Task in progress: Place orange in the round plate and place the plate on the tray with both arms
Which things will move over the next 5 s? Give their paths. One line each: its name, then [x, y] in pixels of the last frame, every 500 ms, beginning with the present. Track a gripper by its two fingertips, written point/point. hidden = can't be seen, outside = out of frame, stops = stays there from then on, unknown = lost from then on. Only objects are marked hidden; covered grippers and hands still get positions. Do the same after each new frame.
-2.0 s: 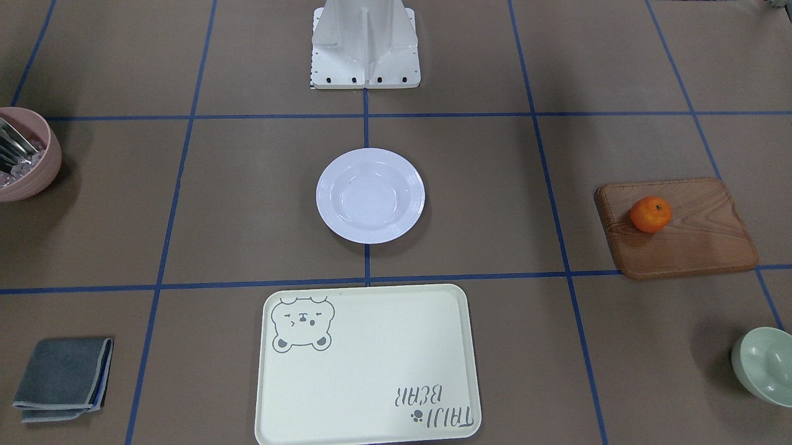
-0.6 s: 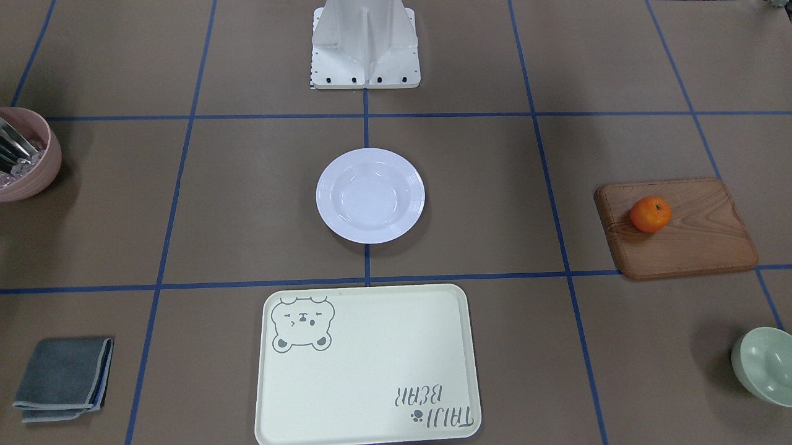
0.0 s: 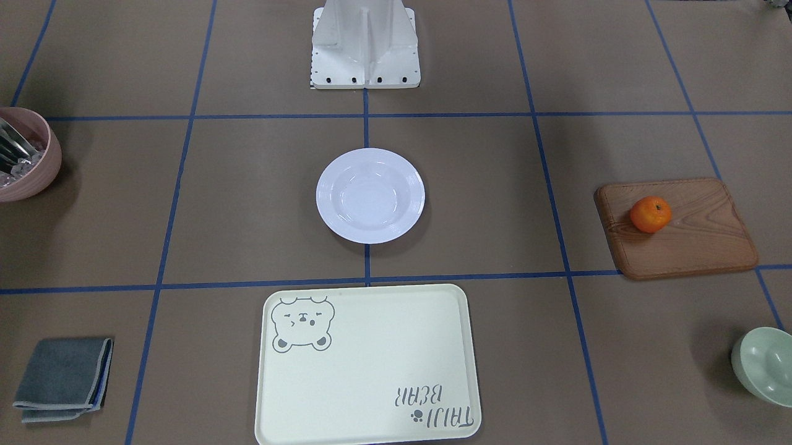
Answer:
orange: [651, 214] [651, 214] [651, 214] [651, 214] [651, 214] [649, 218] [589, 211] [519, 202] [449, 193] [420, 195] [391, 196]
robot's left gripper: outside outside/[765, 177] [717, 192]/[676, 184] [683, 199]/[642, 195] [673, 206]/[633, 203] [660, 222]/[628, 219] [644, 222]/[613, 217] [579, 225]/[545, 223] [463, 196]/[428, 198] [396, 185]/[363, 189] [384, 188]/[352, 193]
robot's right gripper: outside outside [57, 185]/[5, 192] [88, 189]/[37, 193] [88, 191]/[37, 194] [88, 191]/[37, 194] [90, 191]/[39, 195] [96, 192]/[45, 196] [130, 195]/[83, 198] [173, 197]/[133, 196] [196, 193]/[156, 192]

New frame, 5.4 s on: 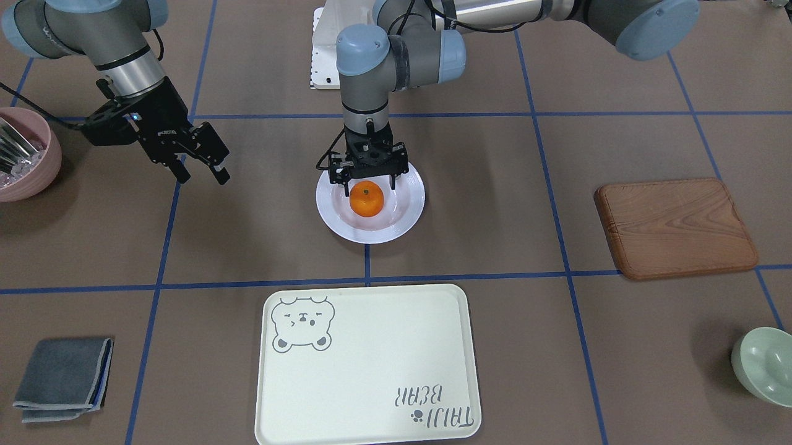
orange: [366, 198] [366, 198] [366, 198] [366, 198] [366, 198] [366, 198] [367, 200] [368, 202] [366, 211] [360, 225] [354, 244]
white round plate: [370, 195] [370, 195] [370, 195] [370, 195] [370, 195] [370, 196] [371, 198] [372, 200] [371, 203] [368, 209] [360, 228]
robot's left gripper: [391, 189]/[350, 195] [446, 204]/[400, 206] [596, 232]/[545, 228] [763, 233]/[706, 227] outside outside outside outside outside outside outside
robot's right gripper: [225, 182]/[188, 182] [259, 169]/[231, 167] [293, 162]/[272, 157] [312, 156]/[292, 152] [322, 159]/[303, 155] [334, 169]/[318, 163] [342, 181]/[325, 173] [345, 186]/[332, 180] [341, 187]/[337, 185] [336, 192]/[334, 191] [327, 197]/[326, 197]

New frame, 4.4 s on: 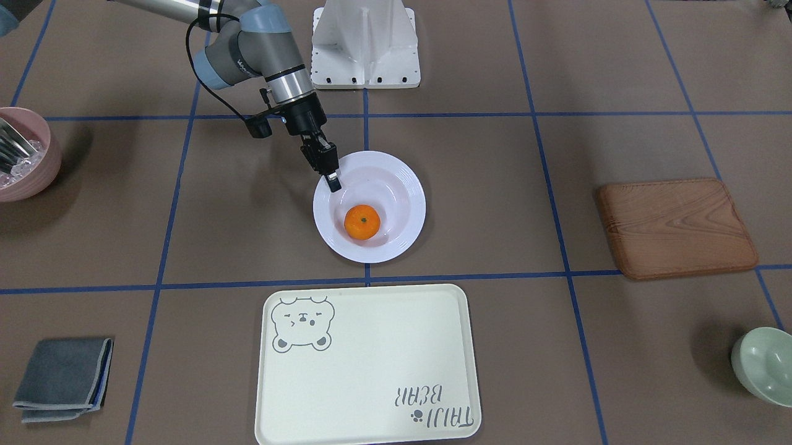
orange: [361, 222] [355, 241] [349, 260] [360, 320] [369, 364] [375, 368] [381, 371] stops
white round plate: [369, 206] [361, 225] [353, 244] [364, 303] [372, 348] [372, 353] stops
robot's right gripper: [337, 191]/[335, 190] [329, 196]/[328, 196] [318, 219]/[317, 219] [325, 287]/[323, 287] [349, 320]/[347, 318] [347, 329]/[344, 326] [342, 326]/[312, 312] [277, 327]/[230, 317] [121, 321]/[59, 326] outside outside

